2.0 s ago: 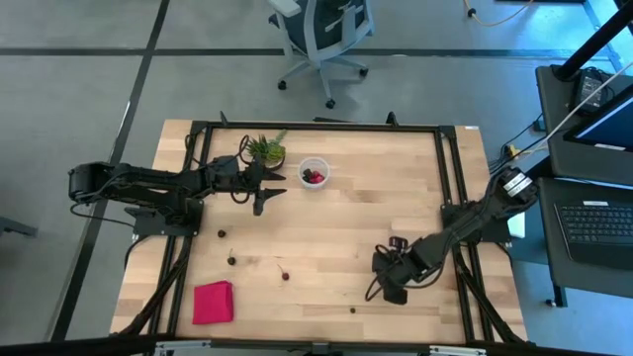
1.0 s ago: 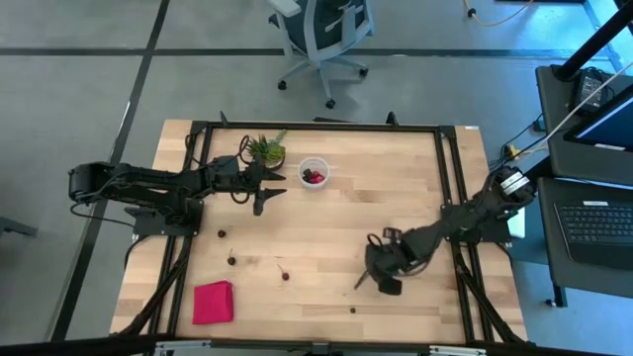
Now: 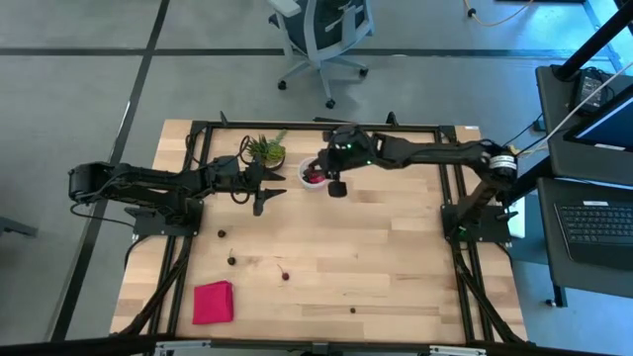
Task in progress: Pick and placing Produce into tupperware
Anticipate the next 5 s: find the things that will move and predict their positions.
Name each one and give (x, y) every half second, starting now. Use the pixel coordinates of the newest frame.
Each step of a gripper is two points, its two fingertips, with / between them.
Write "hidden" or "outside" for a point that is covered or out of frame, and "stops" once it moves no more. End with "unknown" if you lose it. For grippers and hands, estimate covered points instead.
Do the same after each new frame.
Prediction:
robot's right gripper: (310, 174)/(309, 168) (309, 172)/(309, 167) (310, 173)/(310, 168) (310, 175)/(310, 166) (312, 180)/(311, 171) (334, 230)/(332, 221) (351, 285)/(348, 275) (351, 312)/(347, 302) (354, 319)/(348, 308) stops

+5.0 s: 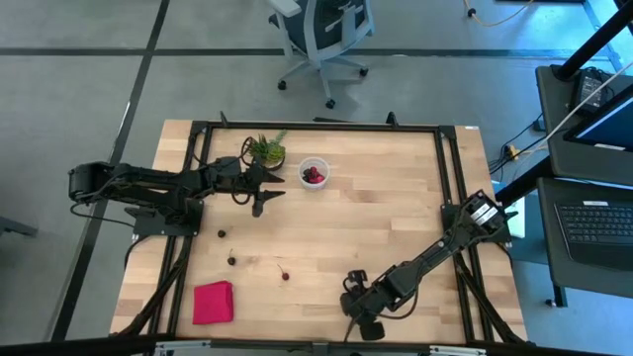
robot's right gripper: (352, 317)/(350, 307) (354, 317)/(350, 307) (355, 313)/(352, 305) (353, 311)/(351, 305) (353, 311)/(350, 305) (352, 311)/(349, 306) (352, 313)/(349, 305) (353, 314)/(348, 304) (352, 313)/(347, 303) (350, 310)/(349, 307) (346, 297)/(345, 294)

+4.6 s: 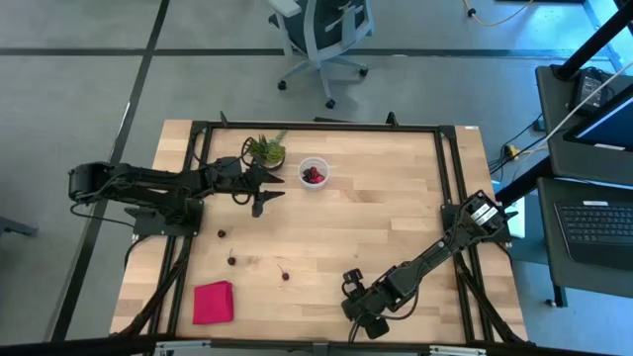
robot's left gripper: (285, 182)/(286, 193) (285, 182)/(286, 193) (285, 182)/(286, 193) (285, 182)/(286, 192) (283, 175)/(285, 186) (283, 175)/(285, 185) (283, 175)/(285, 186) (283, 175)/(285, 186) (283, 175)/(285, 186) (284, 177)/(286, 187) (293, 226)/(289, 237)
robot's right gripper: (350, 310)/(349, 307) (343, 287)/(342, 283) (312, 206)/(312, 203) (316, 169)/(316, 166) (315, 174)/(315, 171) (313, 173)/(314, 171) (315, 173)/(315, 169) (313, 174)/(314, 166) (314, 175)/(315, 166) (337, 195)/(338, 185) (348, 193)/(348, 182)

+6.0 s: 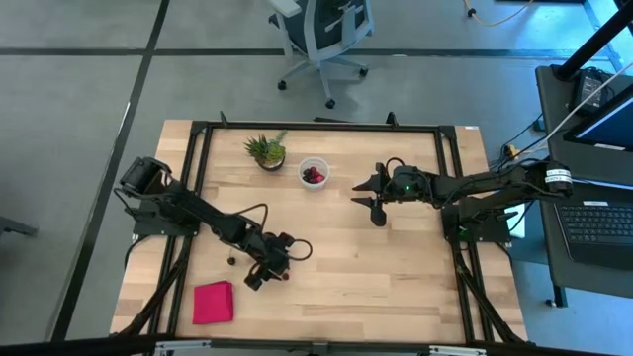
dark red cherry with stem: (285, 276) (285, 276) (285, 276) hidden hidden (311, 164) hidden hidden hidden hidden hidden
robot's left gripper: (289, 270)/(282, 279) (291, 273)/(285, 282) (292, 272)/(286, 282) (290, 271)/(288, 275) (302, 232)/(301, 236) (312, 168)/(313, 171) (316, 161)/(317, 164) (316, 166)/(316, 169) stops

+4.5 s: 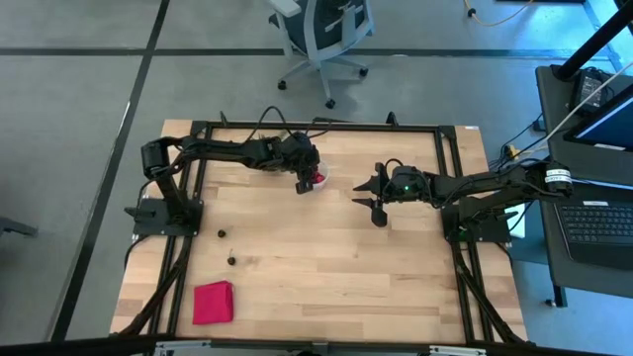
robot's left gripper: (316, 165)/(317, 170) (316, 165)/(317, 170) (313, 163)/(316, 174) (284, 174)/(286, 186) (245, 197)/(252, 207) (221, 220)/(231, 227) (218, 226)/(228, 233) (218, 233)/(229, 239) (218, 239)/(228, 245) stops

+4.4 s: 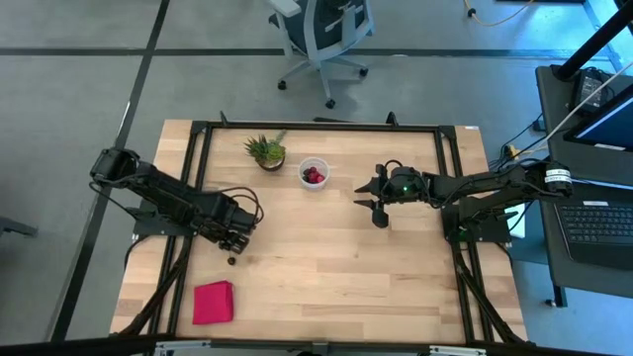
robot's left gripper: (216, 243)/(226, 249) (216, 241)/(226, 247) (221, 244)/(227, 247) (225, 241)/(230, 244) (271, 210)/(273, 216) (311, 165)/(312, 172) (317, 166)/(319, 172) stops

